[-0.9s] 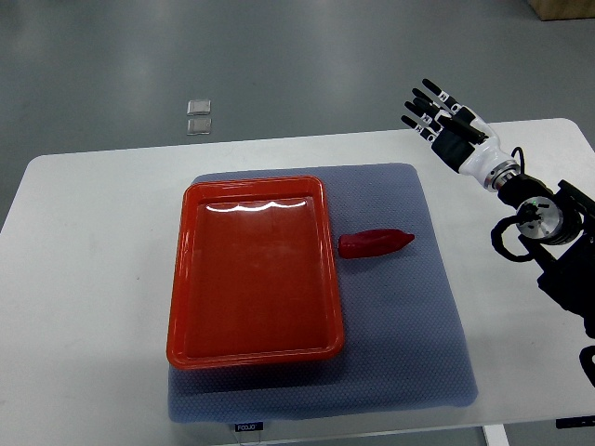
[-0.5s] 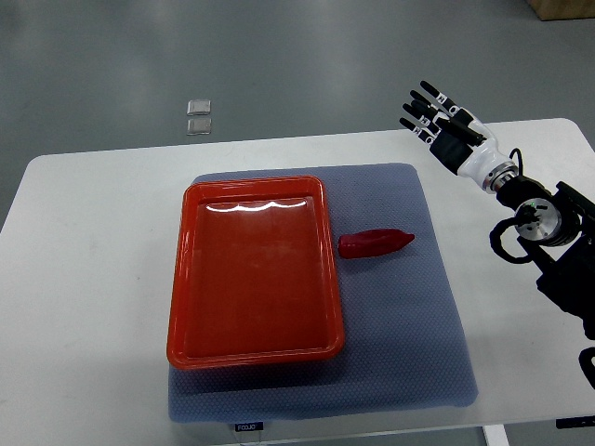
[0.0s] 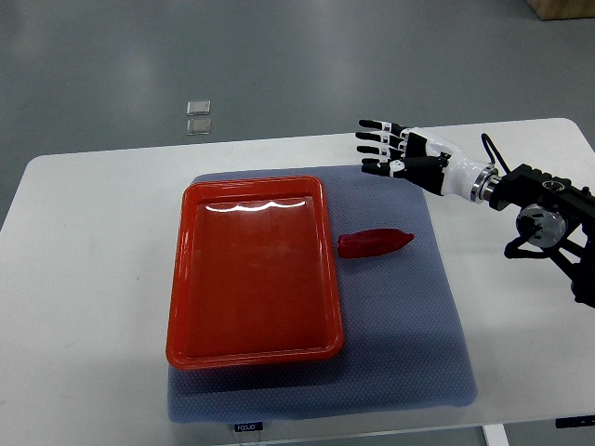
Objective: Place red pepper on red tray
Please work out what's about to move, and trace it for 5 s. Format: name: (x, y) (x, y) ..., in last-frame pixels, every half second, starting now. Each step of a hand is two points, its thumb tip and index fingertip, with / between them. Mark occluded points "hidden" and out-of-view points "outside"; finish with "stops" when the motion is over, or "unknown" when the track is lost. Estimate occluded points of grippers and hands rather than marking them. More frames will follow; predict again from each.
red pepper: (374, 243) (374, 243) (374, 243) (374, 243) (375, 244) (384, 210) (367, 189) (310, 219) (254, 249) (247, 246) (244, 245)
black and white robot hand: (363, 168)/(360, 123) (395, 249)/(370, 193) (386, 255)/(361, 198) (378, 263)/(354, 212) (376, 262)/(358, 228) (384, 224)/(368, 199) (367, 203)/(351, 178) (310, 234)/(295, 209) (254, 263)/(239, 238) (240, 227)/(226, 181) (332, 157)/(327, 117)

